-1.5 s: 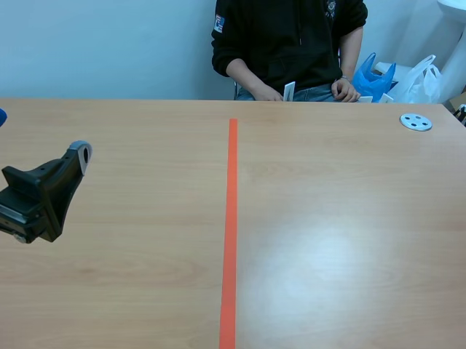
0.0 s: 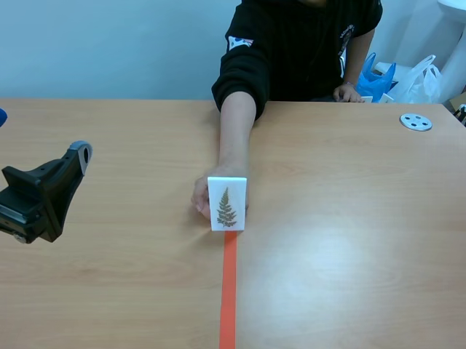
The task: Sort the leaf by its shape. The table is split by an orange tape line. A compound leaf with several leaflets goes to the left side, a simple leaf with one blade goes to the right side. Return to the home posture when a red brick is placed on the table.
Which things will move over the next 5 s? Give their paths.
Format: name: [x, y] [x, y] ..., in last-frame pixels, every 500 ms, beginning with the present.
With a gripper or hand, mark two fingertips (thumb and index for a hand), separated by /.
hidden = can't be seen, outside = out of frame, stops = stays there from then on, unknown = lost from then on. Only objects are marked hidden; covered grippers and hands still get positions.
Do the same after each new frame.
white card with fern leaf: [227, 204] [227, 204] [227, 204] [227, 204] [227, 204] [227, 204] [227, 204] [257, 193] [287, 183] [337, 181] [443, 211]
hand on the left: [246, 208]/[213, 217] [252, 165]/[228, 173] [258, 123]/[243, 129] [262, 98]/[253, 103] [262, 98]/[256, 103] [262, 98]/[255, 103] [260, 98]/[253, 103] [263, 98]/[256, 104] [266, 99]/[258, 105] stops
hand on the right: [337, 98]/[344, 101] [336, 98]/[342, 101] [335, 97]/[340, 100] [335, 97]/[340, 100] [335, 97]/[341, 101] [345, 93]/[352, 97] [395, 71]/[403, 76] [382, 83]/[390, 88] [370, 94]/[377, 99] [360, 105]/[366, 109] [356, 111]/[363, 116]
robot's left gripper: [5, 120]/[81, 144] [5, 120]/[81, 144] [5, 120]/[82, 146] [7, 127]/[85, 149] [2, 125]/[81, 147] [2, 125]/[81, 147] outside/[75, 144] stops
robot's right gripper: outside [393, 165]/[447, 132] [326, 188]/[358, 155] [267, 182]/[293, 152] [226, 207]/[253, 178] [205, 219]/[234, 192] [203, 210]/[227, 191] [223, 200]/[229, 196] [230, 196]/[234, 193] [326, 177]/[330, 176] [452, 206]/[458, 206]

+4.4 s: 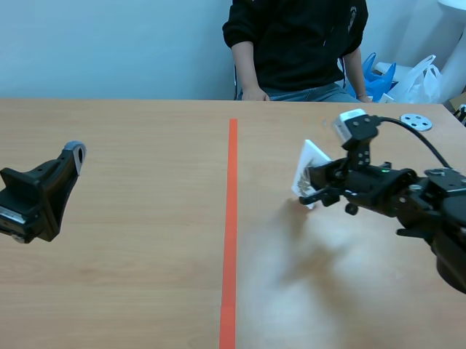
white card with fern leaf: [312, 174] [438, 208] [465, 221] [465, 228] stops
white card with three-lobed green leaf: hidden hidden hidden hidden hidden [373, 81] [324, 63] [310, 56] [249, 122] [231, 196] [231, 211]
hand on the left: [268, 99]/[260, 105] [268, 99]/[260, 105] [268, 99]/[260, 105] [268, 99]/[260, 105] [266, 98]/[258, 105] [264, 99]/[256, 105] [304, 72]/[304, 79] [307, 65]/[309, 71] [246, 119]/[238, 135] [239, 185]/[215, 200] [252, 197]/[205, 205]
hand on the right: [360, 103]/[367, 108] [356, 111]/[363, 116] [357, 111]/[363, 117] [357, 111]/[363, 117] [371, 101]/[385, 103] [381, 72]/[387, 74] [334, 61]/[331, 66] [327, 54]/[331, 66] [346, 91]/[352, 98] [352, 104]/[359, 108] [352, 105]/[359, 109]
robot's left gripper: outside/[75, 145] outside/[75, 144] outside/[75, 144] outside/[74, 144] outside/[74, 144] outside/[74, 144] outside/[74, 144] outside/[74, 144] outside/[74, 143] outside/[67, 136] outside/[47, 126]
robot's right gripper: [302, 170]/[306, 169] [427, 201]/[433, 201] outside outside outside outside outside outside outside outside outside

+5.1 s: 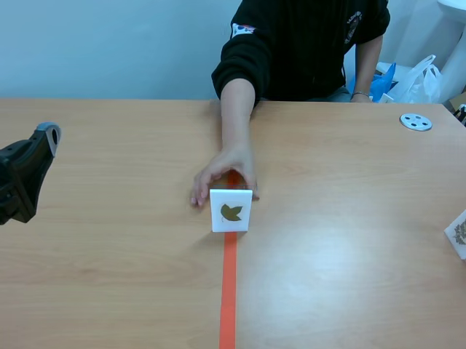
white card with three-lobed green leaf: [231, 211] [231, 211] [231, 211] [231, 211] [230, 210] [230, 210] [229, 209] [231, 210] [201, 194] [161, 175] [66, 171]
large white card with branching leaf: [363, 109] [363, 109] [363, 109] [363, 109] [364, 109] [364, 109] [364, 108] [396, 30] [388, 43] [373, 72] [366, 84]
hand on the left: [256, 197]/[202, 203] [269, 101]/[250, 102] [267, 100]/[253, 102] [264, 98]/[256, 102] stops
hand on the right: [352, 105]/[359, 109] [350, 101]/[356, 105] [344, 96]/[351, 100] [339, 91]/[346, 95] [343, 89]/[349, 94] [349, 92]/[356, 96] [356, 95]/[362, 98] [395, 44]/[402, 41] [391, 42]/[398, 44] [380, 50]/[388, 57] [374, 66]/[383, 73]
robot's left gripper: outside/[48, 126] [8, 121]/[79, 157] [108, 176]/[150, 217] [174, 195]/[208, 235] [212, 191]/[243, 229] [232, 200]/[246, 217] [235, 203]/[241, 211] [236, 206]/[240, 212] [236, 204]/[236, 206] [167, 172]/[169, 173] [74, 168]/[75, 169]

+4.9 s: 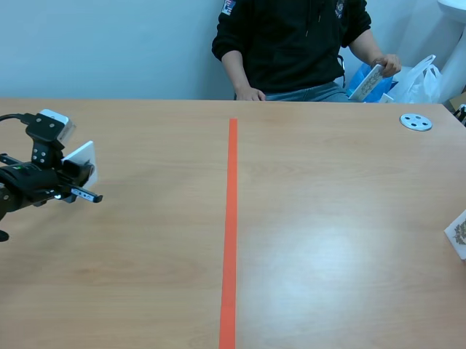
white card with three-lobed green leaf: [78, 168] [34, 181] [39, 193] stops
large white card with branching leaf: [366, 84] [367, 85] [367, 86] [367, 86] [367, 85] [368, 83] [328, 65] [314, 68] [298, 63] [259, 88] [228, 185]
hand on the left: [264, 97]/[258, 102] [264, 97]/[258, 102] [264, 97]/[258, 102] [264, 97]/[258, 102] [266, 97]/[261, 101] [273, 95]/[269, 100] [309, 73]/[306, 79] [303, 75]/[300, 85] [284, 74]/[282, 88] [249, 103]/[240, 116] [237, 195]/[202, 203]
hand on the right: [374, 64]/[383, 71] [372, 70]/[383, 77] [372, 70]/[383, 78] [372, 70]/[383, 78] [373, 69]/[382, 77] [376, 68]/[380, 76] [333, 44]/[338, 54] [319, 43]/[320, 55] [328, 38]/[334, 40] [340, 46]/[350, 38] [345, 101]/[352, 105]
robot's left gripper: [88, 167]/[89, 168] [42, 177]/[45, 178] [28, 176]/[56, 182] [21, 167]/[69, 179] [20, 139]/[76, 165] outside/[66, 129] stops

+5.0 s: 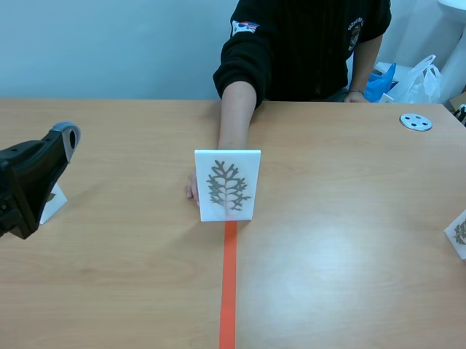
hand on the left: [237, 195]/[202, 203] [248, 147]/[227, 152] [260, 100]/[252, 101] [264, 99]/[255, 103] [261, 98]/[253, 103] [267, 98]/[259, 104] [272, 100]/[263, 105] [272, 100]/[263, 106] [275, 100]/[266, 106] [282, 99]/[275, 105] [290, 99]/[284, 103]
hand on the right: [345, 101]/[352, 105] [345, 101]/[352, 104] [344, 100]/[352, 104] [344, 100]/[352, 104] [349, 85]/[360, 97] [374, 89]/[381, 92] [362, 88]/[366, 91] [355, 91]/[359, 95] [350, 95]/[355, 100] [339, 89]/[341, 98] [329, 84]/[327, 96]
robot's right gripper: outside outside [390, 141]/[436, 107] [338, 150]/[372, 124] [281, 179]/[309, 152] [232, 196]/[257, 167] [203, 208]/[233, 181] [215, 200]/[238, 183] [219, 206]/[237, 192] [210, 193]/[221, 185] [222, 184]/[226, 182]

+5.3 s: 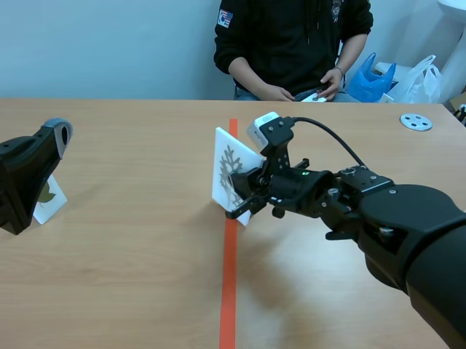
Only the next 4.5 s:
white card with fern leaf: [465, 230] [465, 235] [465, 241] stops
large white card with branching leaf: [237, 176] [309, 182] [380, 188] [437, 193] stops
white card with small oval leaf: [314, 100] [313, 102] [313, 103] [313, 105] [313, 106] [313, 106] hidden [299, 99] [299, 100] [257, 81]
hand on the left: [294, 98]/[289, 103] [294, 99]/[289, 103] [295, 100]/[289, 103] [295, 100]/[289, 103] [295, 100]/[289, 103] [295, 100]/[289, 103] [296, 100]/[290, 103] [295, 97]/[287, 102] [290, 98]/[283, 102] [246, 79]/[246, 95]
hand on the right: [323, 81]/[319, 95] [322, 86]/[319, 97] [320, 92]/[320, 99] [319, 96]/[321, 100] [319, 97]/[321, 100] [318, 96]/[320, 100] [316, 95]/[320, 100] [308, 90]/[309, 100] [305, 87]/[305, 99] [346, 100]/[352, 105]
robot's left gripper: outside/[59, 122] outside/[59, 122] outside/[59, 123] outside/[59, 123] outside/[59, 123] outside/[59, 123] outside/[59, 123] outside/[59, 123] outside/[58, 118] outside/[50, 101]
robot's right gripper: [231, 176]/[235, 174] [289, 152]/[293, 151] [397, 185]/[401, 184] [436, 190]/[442, 191] [423, 187]/[460, 189] outside outside outside outside outside

